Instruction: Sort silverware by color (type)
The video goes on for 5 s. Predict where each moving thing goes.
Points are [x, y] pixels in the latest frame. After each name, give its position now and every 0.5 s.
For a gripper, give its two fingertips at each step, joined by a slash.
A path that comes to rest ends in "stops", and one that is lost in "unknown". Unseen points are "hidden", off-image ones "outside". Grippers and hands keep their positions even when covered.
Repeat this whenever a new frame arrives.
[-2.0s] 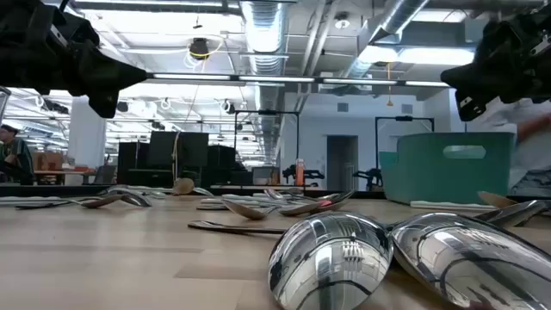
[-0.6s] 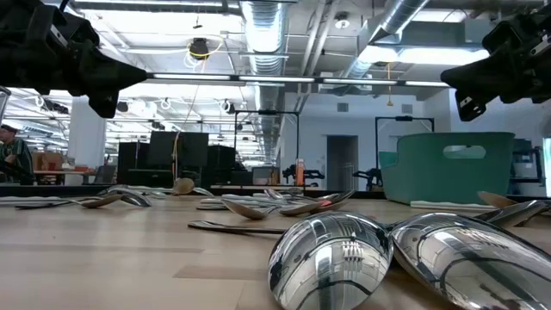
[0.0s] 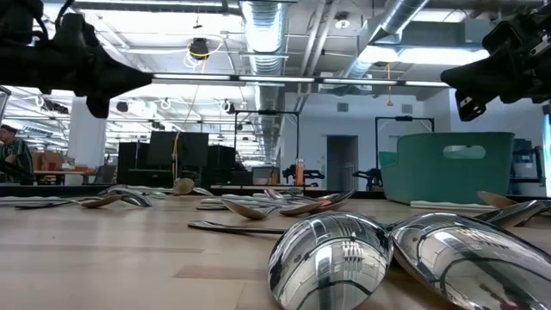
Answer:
green plastic basket: [448, 169] [448, 169] [455, 168] [466, 166] [465, 166] [460, 168] [455, 169] stops
white-handled utensil: [472, 207] [472, 207] [471, 207] [470, 207] [470, 207] [470, 207] [470, 207] [470, 207] [470, 207] [468, 207] [456, 174]
robot's left gripper: [152, 84]/[152, 84] [154, 80]/[154, 80] [197, 46]/[197, 46] [207, 34]/[209, 28] [203, 53]/[207, 45] [201, 64]/[206, 55] [202, 70]/[207, 60] [201, 72]/[206, 64] [199, 77]/[203, 67] stops
robot's right gripper: [444, 81]/[441, 84] [428, 57]/[427, 62] [429, 99]/[428, 103] [437, 80]/[438, 85] [517, 141]/[516, 142] [502, 150]/[506, 149] [509, 139]/[515, 145] [494, 182]/[496, 180] [482, 206]/[484, 202] [484, 215]/[484, 214] [459, 175]/[460, 176]

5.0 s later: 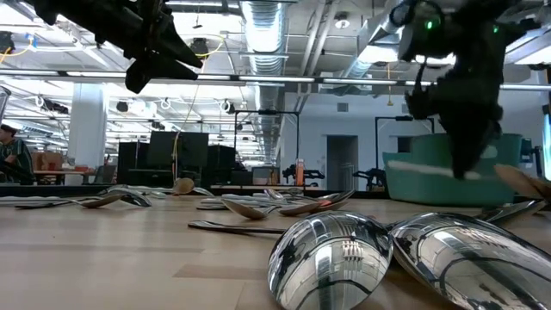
white-handled utensil: [456, 174] [435, 127] [426, 110] [440, 131] hidden hidden hidden hidden hidden hidden hidden
white-handled spoon: [267, 205] [267, 205] [267, 205] [267, 205] [267, 205] [267, 205] [267, 205] [267, 205] [270, 205] [282, 205] [291, 205]
robot's left gripper: [198, 77]/[202, 68] [198, 77]/[202, 68] [198, 77]/[203, 67] [197, 78]/[202, 69] [197, 78]/[202, 68] [199, 72]/[203, 62] [200, 60]/[205, 50] [197, 70]/[201, 61] [195, 81]/[199, 72] [186, 90]/[190, 80] [186, 90]/[190, 82]
robot's right gripper: [459, 175]/[460, 176] [417, 121]/[418, 122] [399, 92]/[400, 92] [429, 129]/[432, 129] [437, 160]/[448, 159] [408, 130]/[419, 133] [369, 100]/[378, 105] [351, 118]/[357, 125] [348, 174]/[357, 182] [347, 192]/[358, 199] [342, 186]/[353, 192]

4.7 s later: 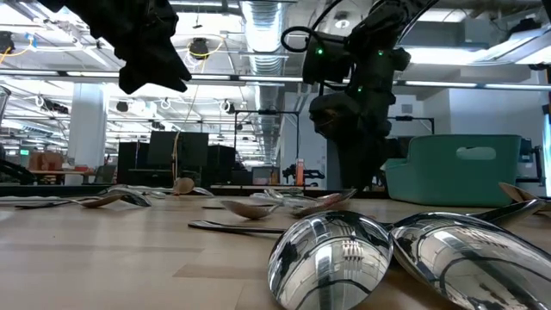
all-metal spoon: [284, 205] [287, 200] [289, 194] [294, 173] [295, 121] [282, 61] [277, 45] [275, 40] hidden hidden hidden
white-handled spoon: [288, 205] [293, 206] [298, 206] [305, 206] [311, 205] stops
robot's left gripper: [186, 90]/[190, 81] [187, 91]/[190, 83] [187, 91]/[191, 83] [188, 90]/[192, 82] [215, 64]/[220, 55] [260, 61]/[267, 46] [267, 43]/[271, 31] [270, 32]/[270, 32] [186, 34]/[187, 34] outside outside
robot's right gripper: [346, 187]/[357, 193] [345, 195]/[356, 201] [351, 209]/[355, 212] [368, 183]/[368, 183] [350, 129]/[350, 129] [311, 73]/[311, 73] [302, 62]/[302, 62] [300, 57]/[301, 59] [327, 56]/[333, 68] [341, 70]/[346, 80] [348, 75]/[353, 84]

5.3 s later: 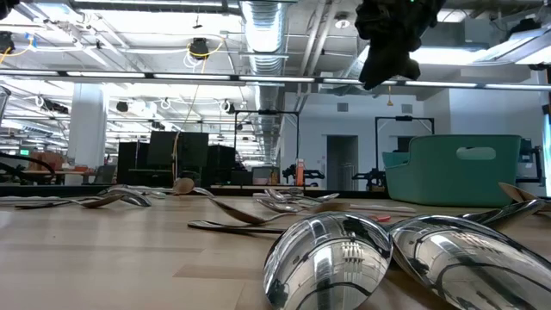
red-handled spoon: [329, 259] [329, 259] [329, 259] [329, 259] [299, 250] [271, 211] [353, 150] [420, 101] [486, 52] hidden hidden
red-handled spoon: [467, 262] [467, 262] [467, 262] [467, 262] [451, 258] [390, 249] [368, 213] [348, 229] [327, 246] stops
large all-metal spoon: [379, 226] [379, 226] [379, 226] [379, 226] [379, 230] [382, 232] [389, 234] stops
robot's left gripper: outside outside [51, 32]/[60, 8] [137, 43]/[147, 22] [122, 34]/[127, 9] [120, 38]/[124, 14] [134, 41]/[139, 18] [138, 46]/[143, 25] [141, 47]/[145, 27] [165, 65]/[171, 48] [179, 69]/[185, 51]
robot's right gripper: [360, 82]/[365, 90] [374, 103]/[375, 111] [394, 128]/[376, 131] [397, 171]/[365, 171] [381, 244]/[352, 241] [382, 240]/[377, 239] [450, 138]/[448, 139] [471, 65]/[470, 67] outside outside outside

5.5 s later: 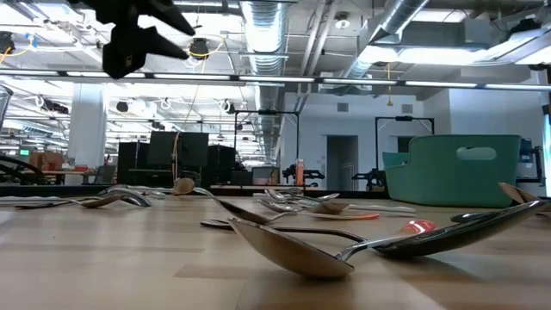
robot's left gripper: [189, 56]/[194, 36] [186, 32]/[189, 8] [158, 36]/[158, 10] [133, 65]/[133, 43] [100, 40]/[95, 12] [92, 28]/outside [132, 43]/[134, 19] [189, 64]/[197, 47] [203, 77]/[212, 63] [208, 93]/[216, 81] [208, 98]/[214, 87]
robot's right gripper: outside [460, 17]/[461, 48] [390, 74]/[412, 98] [340, 48]/[366, 76] [312, 40]/[330, 60] [330, 73]/[345, 84] [301, 75]/[312, 85] [297, 98]/[303, 106] [312, 152]/[319, 155] [315, 164]/[323, 167] [320, 176]/[331, 178]

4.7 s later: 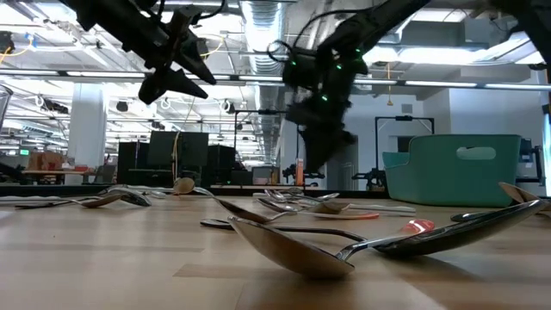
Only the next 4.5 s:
white-handled spoon: [313, 206] [313, 206] [331, 207] [345, 170] [358, 123] [417, 133] hidden hidden hidden hidden
robot's left gripper: [208, 97]/[215, 85] [208, 98]/[214, 87] [206, 100]/[211, 89] [206, 99]/[211, 89] [204, 101]/[210, 91] [203, 102]/[209, 90] [207, 98]/[214, 88] [216, 88]/[221, 77] [211, 92]/[216, 81] [209, 95]/[214, 83]
robot's right gripper: [304, 171]/[312, 173] [325, 178]/[335, 180] [312, 211]/[324, 211] [318, 201]/[321, 201] [338, 122]/[338, 122] [409, 130]/[410, 130] [423, 147]/[433, 143] [339, 101]/[348, 108] [301, 157]/[309, 160] [296, 193]/[303, 194]

